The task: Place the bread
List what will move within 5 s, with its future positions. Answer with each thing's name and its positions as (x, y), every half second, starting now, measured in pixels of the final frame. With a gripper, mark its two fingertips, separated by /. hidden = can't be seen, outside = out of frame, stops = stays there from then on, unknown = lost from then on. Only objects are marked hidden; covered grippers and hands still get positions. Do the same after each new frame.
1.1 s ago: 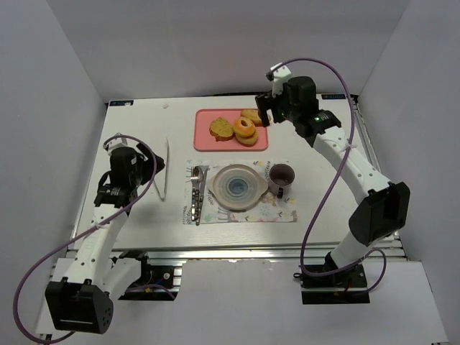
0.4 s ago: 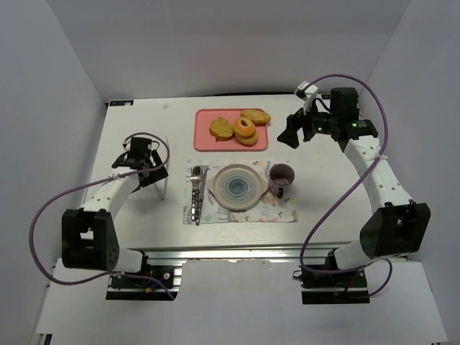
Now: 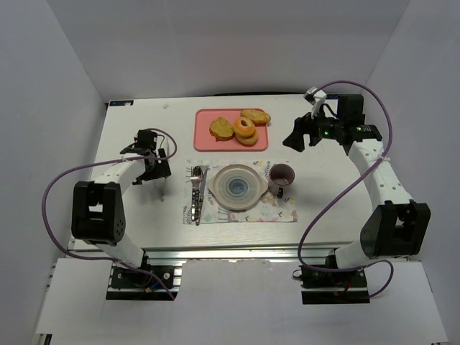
bread slice: (221, 129) (221, 129) (221, 129) (221, 129) (221, 129) (221, 129) (222, 129) (223, 129) (224, 129) (223, 127) (221, 119)
metal tongs: (160, 169) (160, 169) (161, 167) (173, 153) (187, 136) (198, 132) (201, 134) (202, 133) (203, 134) (202, 133) (200, 127)
robot's left gripper: (142, 182)/(163, 177) (150, 179)/(170, 175) (155, 176)/(167, 173) (161, 169)/(164, 169) (179, 137)/(188, 134) (191, 135)/(200, 133) (195, 141)/(204, 140) (197, 139)/(206, 138) (199, 140)/(207, 138) (202, 140)/(205, 139) (200, 131)/(203, 130)
robot's right gripper: (283, 142)/(296, 131) (282, 142)/(295, 132) (284, 143)/(297, 133) (285, 145)/(297, 135) (285, 147)/(297, 137) (287, 148)/(299, 139) (290, 149)/(302, 141) stops

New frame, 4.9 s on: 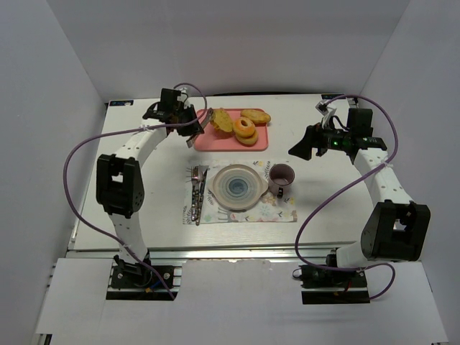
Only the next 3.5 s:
bread slice: (221, 121) (221, 113) (239, 151) (238, 178) (237, 183) stops
metal tongs: (201, 128) (197, 125) (205, 165) (206, 185) (205, 184) (194, 173) (166, 165) (150, 169)
robot's left gripper: (200, 133)/(203, 132) (197, 130)/(200, 129) (206, 173)/(208, 173) (205, 192)/(209, 191) (201, 192)/(209, 192) (195, 177)/(204, 176) (150, 169)/(162, 166) (142, 182)/(156, 178)

